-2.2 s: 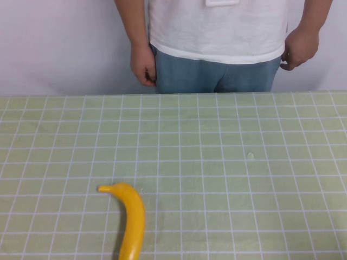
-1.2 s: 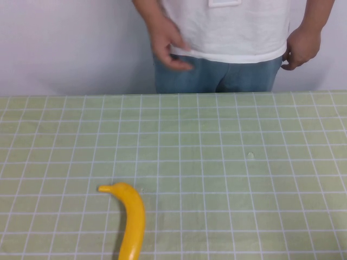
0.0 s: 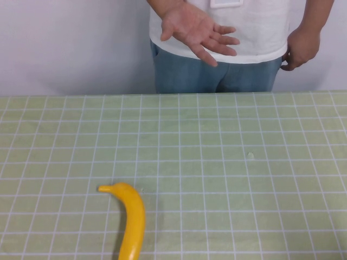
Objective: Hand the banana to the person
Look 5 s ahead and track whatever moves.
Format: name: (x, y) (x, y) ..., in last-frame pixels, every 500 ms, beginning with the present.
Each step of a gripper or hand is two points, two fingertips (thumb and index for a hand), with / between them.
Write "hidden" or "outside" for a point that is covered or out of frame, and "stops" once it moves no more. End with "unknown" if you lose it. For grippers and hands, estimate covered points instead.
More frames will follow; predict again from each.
yellow banana: (133, 229) (133, 229) (133, 229) (133, 229) (133, 229) (133, 229) (133, 229) (128, 230) (123, 206) (118, 182) (117, 162)
human hand on the left: (164, 40)/(216, 66) (164, 43)/(217, 63) (194, 38)/(206, 41) (183, 53)/(194, 57) (149, 35)/(150, 38) (148, 55)/(149, 60) (149, 57)/(149, 62) (148, 60)/(148, 64) (158, 62)/(158, 67) (167, 64)/(168, 69) (158, 50)/(205, 69)
robot's left gripper: outside outside outside (24, 156)/(39, 155) (78, 189)/(100, 189) (110, 223)/(135, 227) (118, 240)/(142, 241) (119, 249)/(135, 252) (115, 227)/(132, 231) (108, 214)/(125, 217) (105, 185)/(123, 190)

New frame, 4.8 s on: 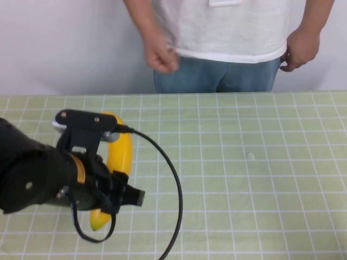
yellow banana: (115, 168) (118, 160) (118, 158) (117, 159) (115, 160) (132, 131) (162, 107) (176, 105) (179, 103) (178, 100) (178, 99)
human hand on the left: (173, 65)/(175, 70) (152, 59)/(206, 80) (148, 67)/(207, 88) (148, 69)/(207, 90) (146, 92)/(202, 116) (146, 94)/(194, 123) (149, 92)/(195, 121) (154, 94)/(200, 123) (165, 91)/(200, 117) (185, 79)/(197, 109) (192, 76)/(196, 107)
robot's left gripper: (105, 190)/(123, 195) (107, 182)/(125, 187) (107, 181)/(124, 186) (105, 183)/(122, 188) (104, 183)/(122, 188) (115, 160)/(132, 167) (149, 124)/(163, 133) (161, 125)/(174, 135) (157, 117)/(166, 131) (155, 111)/(163, 125) (155, 110)/(163, 124)

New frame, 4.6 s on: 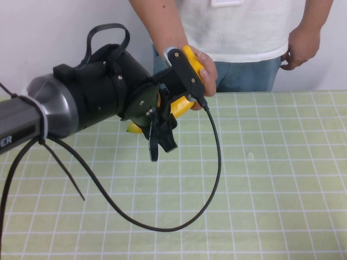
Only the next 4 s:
human hand on the left: (190, 76)/(196, 108) (192, 76)/(196, 107) (194, 76)/(195, 107) (197, 76)/(195, 107) stops
robot's left gripper: (155, 111)/(163, 125) (155, 110)/(163, 124) (151, 104)/(167, 130) (121, 64)/(147, 93) (76, 143)/(77, 143) (57, 163)/(57, 163) (51, 156)/(51, 156) (4, 184)/(4, 184) outside

